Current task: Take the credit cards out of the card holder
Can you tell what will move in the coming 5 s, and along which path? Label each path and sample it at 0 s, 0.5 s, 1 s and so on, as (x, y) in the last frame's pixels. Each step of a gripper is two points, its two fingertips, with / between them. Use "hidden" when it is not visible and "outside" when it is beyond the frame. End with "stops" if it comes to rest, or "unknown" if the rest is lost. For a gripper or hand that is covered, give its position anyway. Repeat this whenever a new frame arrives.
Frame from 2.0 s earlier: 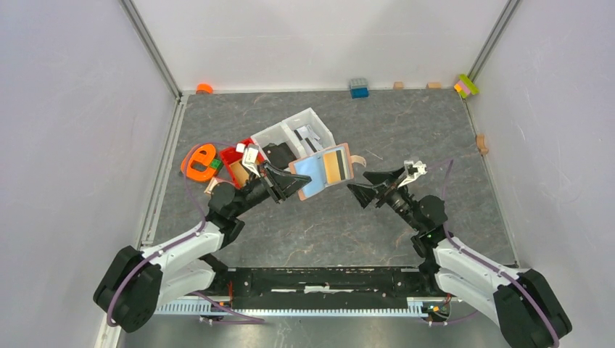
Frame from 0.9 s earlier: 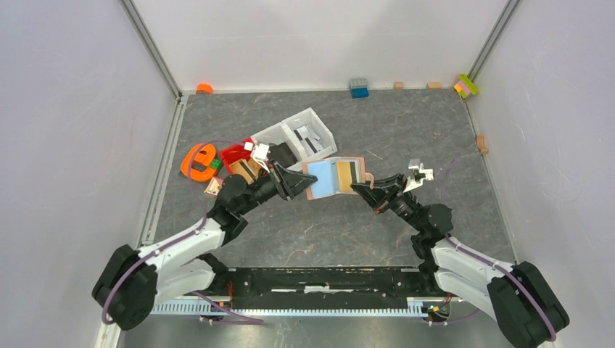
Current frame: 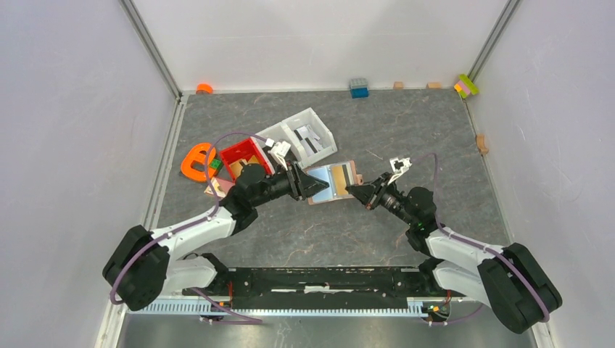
robot's left gripper: (323, 181)/(328, 183) (328, 181)/(332, 182) (331, 180)/(333, 181) (332, 182)/(332, 182) (331, 183)/(331, 183) (332, 187)/(332, 187) (329, 182)/(330, 183) (332, 184)/(334, 186) (333, 180)/(333, 181) (335, 183)/(335, 183) (335, 186)/(335, 186)

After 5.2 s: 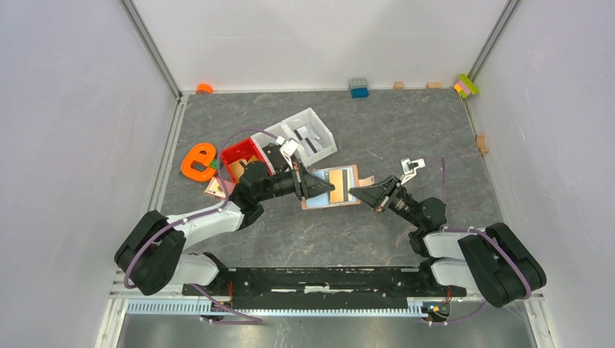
tan card holder with blue sleeves: (330, 186) (337, 183) (349, 175) (357, 174) (357, 178) (357, 178) (356, 179) (351, 178) (344, 177) (340, 178) (339, 177)
gold card with black stripe: (339, 186) (335, 182) (319, 172) (285, 166) (252, 162) (252, 167) (252, 172) hidden (239, 169) stops
robot's left gripper: (334, 186)/(334, 186) (331, 184)/(331, 184) (318, 173)/(318, 173) (283, 165)/(283, 165) (251, 160)/(251, 160) (244, 164)/(244, 164) (241, 165)/(243, 164) (244, 160)/(263, 151) (301, 171)/(316, 171) (328, 179)/(328, 179) (328, 178)/(328, 178)
robot's right gripper: (350, 188)/(350, 188) (355, 187)/(355, 187) (367, 178)/(367, 178) (372, 179)/(372, 179) (371, 182)/(371, 182) (371, 182)/(371, 182) (370, 184)/(370, 184) (368, 184)/(368, 184) (362, 181)/(362, 181) (357, 183)/(357, 183) (354, 181)/(358, 179)

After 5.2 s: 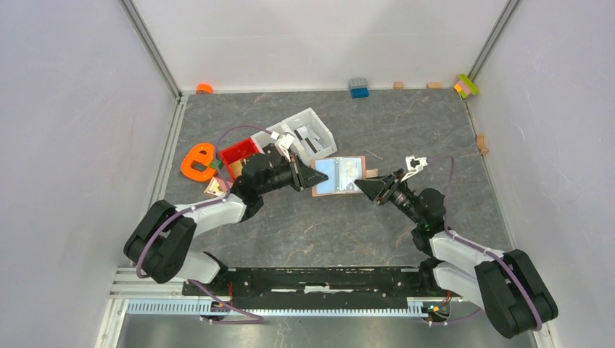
tan card holder with blue sleeves: (339, 176) (339, 176) (341, 177) (337, 177) (332, 178) (331, 178) (332, 179) (331, 179) (327, 181) stops
robot's right gripper: (356, 179)/(361, 178) (357, 179)/(358, 179) (349, 182)/(351, 180) (348, 181)/(352, 177) (346, 181)/(348, 179) (344, 183)/(346, 182) (345, 184)/(345, 183) (344, 183)/(344, 183) (341, 184)/(341, 184) stops

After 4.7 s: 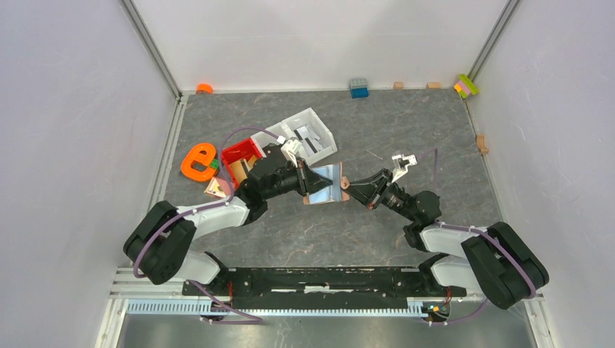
tan card holder with blue sleeves: (325, 184) (325, 185) (325, 184) (326, 186) (330, 189) (333, 189) (336, 189) (339, 188) (337, 185) (335, 186) (333, 184)
robot's left gripper: (331, 181)/(331, 181) (330, 182)/(330, 182) (329, 182)/(329, 182) (328, 185)/(328, 185) (333, 187)/(333, 187) (327, 184)/(338, 187) (334, 187)/(346, 192) (332, 188)/(339, 190) (329, 186)/(332, 187) (324, 188)/(324, 188) (319, 187)/(319, 187)
robot's right gripper: (341, 185)/(341, 185) (341, 187)/(341, 186) (341, 184)/(341, 184) (338, 190)/(346, 184) (337, 189)/(339, 188) (345, 187)/(346, 187) (340, 186)/(341, 186) (341, 186)/(342, 186) (345, 181)/(346, 181) (346, 180)/(356, 178) (349, 176)/(355, 172)

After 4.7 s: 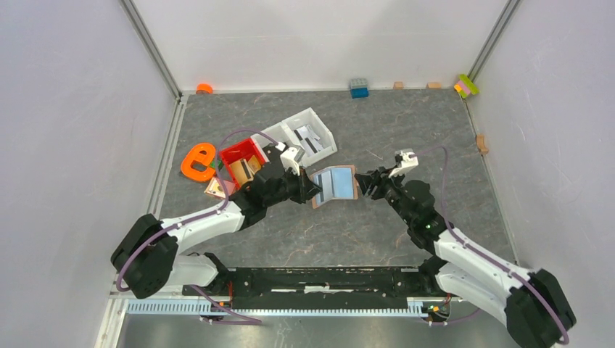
tan card holder with blue sleeves: (334, 185) (331, 183) (332, 183) (336, 183) (339, 183) (341, 186) (338, 183) (338, 184) (323, 181) (304, 173) (285, 166)
white card with black stripe: (322, 187) (320, 186) (322, 186) (327, 186) (330, 187) (333, 189) (338, 184) (339, 185) (343, 182) (331, 166) (312, 146)
robot's left gripper: (320, 187)/(321, 187) (319, 187)/(319, 187) (320, 187)/(320, 187) (323, 186)/(323, 187) (325, 187)/(325, 187) (327, 189)/(327, 189) (321, 183)/(321, 183) (323, 186)/(323, 186) (311, 182)/(311, 182) (292, 176)/(292, 176) (270, 173)/(271, 173)
robot's right gripper: (356, 174)/(366, 172) (339, 183)/(342, 180) (339, 181)/(341, 179) (338, 183)/(339, 181) (338, 184)/(338, 184) (339, 185)/(339, 185) (345, 182)/(345, 182) (341, 186)/(341, 185) (344, 182)/(344, 182) (345, 157)/(345, 157) (320, 142)/(320, 142)

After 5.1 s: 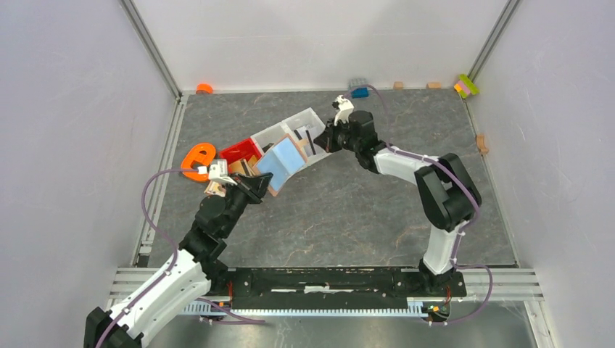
tan card holder with blue sleeves: (282, 164) (281, 164) (281, 164) (282, 165) (295, 172) (308, 177) (317, 181) (319, 183) (322, 183) (323, 184) (326, 196)
robot's left gripper: (269, 172)/(269, 172) (268, 173)/(268, 173) (268, 173)/(268, 173) (269, 174)/(269, 174) (281, 177)/(282, 177) (294, 181)/(294, 181) (308, 186)/(308, 186) (312, 185)/(313, 185) (320, 187)/(320, 187) (316, 186)/(316, 186) (323, 198)/(323, 198)
robot's right gripper: (317, 140)/(317, 140) (303, 136)/(303, 136) (301, 138)/(308, 136) (319, 143)/(328, 140) (336, 186)/(347, 181) (344, 182)/(363, 173) (339, 185)/(350, 177) (333, 184)/(333, 183) (332, 186)/(332, 186) (335, 186)/(337, 185) (322, 196)/(325, 194)

